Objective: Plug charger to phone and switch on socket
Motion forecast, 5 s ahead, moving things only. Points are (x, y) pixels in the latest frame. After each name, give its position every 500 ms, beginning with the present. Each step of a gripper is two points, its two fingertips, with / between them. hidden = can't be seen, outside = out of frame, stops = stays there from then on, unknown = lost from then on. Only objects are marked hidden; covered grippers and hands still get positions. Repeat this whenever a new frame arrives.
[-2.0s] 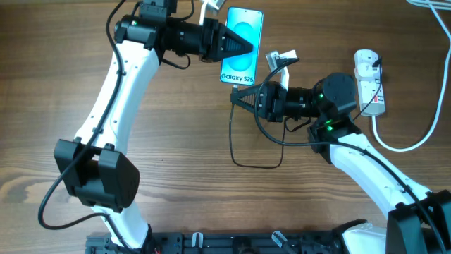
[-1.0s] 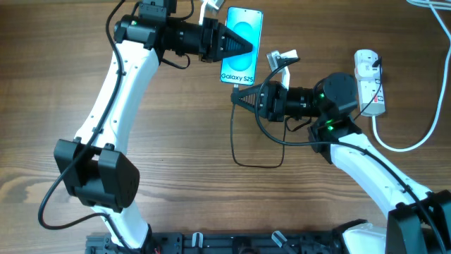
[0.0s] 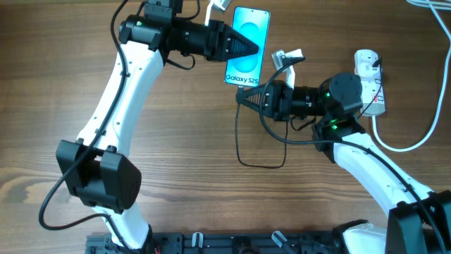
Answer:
blue-screen Galaxy phone: (247, 47) (248, 50) (250, 52) (253, 55) (258, 64) (246, 60) (238, 53) (230, 46) (231, 48) (232, 50) (233, 52)
robot's left gripper: (257, 51)/(257, 50) (258, 53)/(259, 53) (261, 58)/(261, 58) (264, 63)/(264, 63) (272, 75)/(272, 75) (247, 58)/(247, 58) (239, 49)/(239, 49) (241, 50)/(241, 50) (242, 51)/(243, 51) (241, 56)/(242, 56) (242, 57)/(243, 57)
robot's right gripper: (238, 97)/(238, 96) (240, 98)/(240, 98) (242, 101)/(242, 101) (244, 104)/(244, 104) (251, 86)/(250, 84) (251, 81)/(252, 79) (230, 99)/(231, 95) (229, 96)/(230, 93) (229, 96)/(229, 96) (228, 99)/(228, 99) (228, 100)/(228, 100)

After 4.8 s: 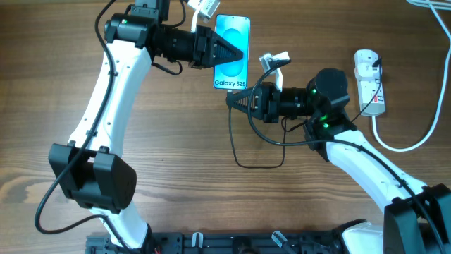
blue-screen Galaxy phone: (232, 52) (235, 52) (235, 52) (247, 63) (200, 42) (142, 25) (131, 24) (132, 24) (132, 24) (132, 26) (133, 28)
black charger cable: (284, 135) (283, 135) (283, 135) (270, 132) (270, 132) (270, 132) (270, 132) (270, 132) (270, 132) (275, 135) (278, 137)
robot's left gripper: (241, 57)/(242, 56) (245, 58)/(245, 58) (245, 58)/(245, 58) (255, 68)/(256, 68) (202, 39)/(203, 39) (143, 25)/(143, 25) (142, 25)/(142, 25) (142, 26)/(142, 26) stops
robot's right gripper: (228, 100)/(228, 100) (229, 100)/(229, 100) (229, 102)/(229, 101) (231, 93)/(232, 90) (228, 101)/(232, 101) (207, 81)/(223, 81) (199, 103)/(209, 104) (195, 105)/(204, 104) (195, 102)/(199, 101) (214, 107)/(215, 107) (217, 109)/(217, 109)

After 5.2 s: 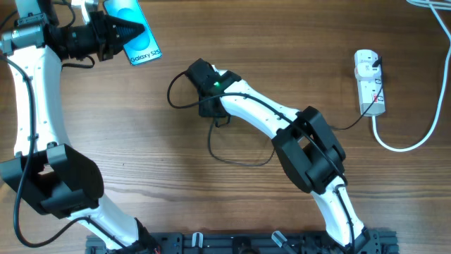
blue-screen Galaxy phone: (133, 29) (133, 29) (138, 32) (145, 33) (147, 30) (149, 28) (150, 26) (153, 26) (155, 26) (159, 26) (162, 26)
black charger cable: (278, 137) (279, 136) (280, 135) (278, 130) (274, 123) (269, 117) (267, 114) stops
robot's left gripper: (143, 30)/(143, 29) (143, 30)/(143, 29) (144, 31)/(144, 30) (174, 33)/(174, 32) (166, 25)/(166, 25) (161, 23)/(161, 23) (161, 23)/(160, 22) (167, 24)/(167, 23) (167, 24)/(167, 23) (172, 24)/(172, 24) (173, 24)/(173, 23)
robot's right gripper: (216, 110)/(217, 110) (216, 112)/(217, 112) (193, 100)/(193, 100) (167, 98)/(167, 98) (164, 79)/(164, 79) (169, 76)/(169, 75) (168, 78)/(168, 78) (169, 77)/(169, 77) (172, 74)/(172, 74) stops

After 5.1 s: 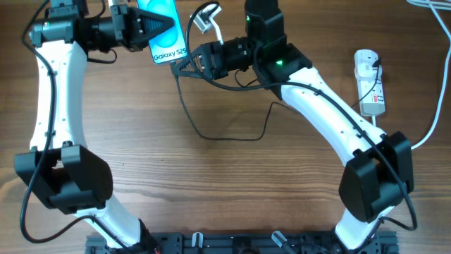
blue-screen Galaxy phone: (162, 26) (176, 57) (190, 85) (203, 95) (216, 97) stops
black charger cable: (268, 113) (270, 123) (271, 131) (273, 132) stops
robot's left gripper: (174, 24)/(174, 23) (181, 44)/(181, 43) (198, 86)/(199, 86) (201, 97)/(206, 95) (167, 91)/(190, 81) (165, 91)/(187, 81) (164, 91)/(187, 81) (159, 94)/(183, 85) (102, 34)/(147, 43) (103, 38)/(148, 46) (103, 38)/(148, 46)
robot's right gripper: (174, 70)/(174, 70) (196, 68)/(202, 69) (226, 79)/(242, 80) (228, 81)/(245, 82) (231, 86)/(248, 87) (244, 78)/(262, 78) (352, 55)/(367, 63) (381, 67)/(393, 74) (407, 73)/(408, 73) (407, 85)/(407, 85) (380, 80)/(380, 80)

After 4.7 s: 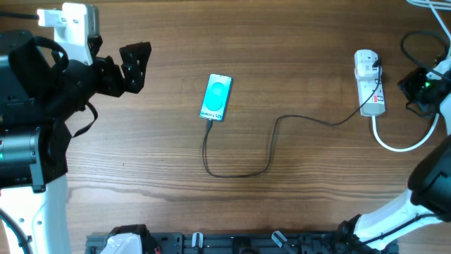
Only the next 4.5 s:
robot's left gripper: (103, 38)/(148, 46) (103, 38)/(148, 46) (104, 39)/(149, 47) (106, 44)/(150, 51) (106, 45)/(150, 52) (106, 45)/(150, 52) (106, 45)/(150, 52) (106, 46)/(150, 52) (117, 87)/(162, 104) (135, 125)/(174, 137)
robot's right gripper: (402, 81)/(402, 81) (380, 78)/(380, 78) (405, 74)/(406, 74) (354, 104)/(390, 109) (343, 113)/(381, 113) (327, 128)/(361, 129) (322, 130)/(356, 128) stops

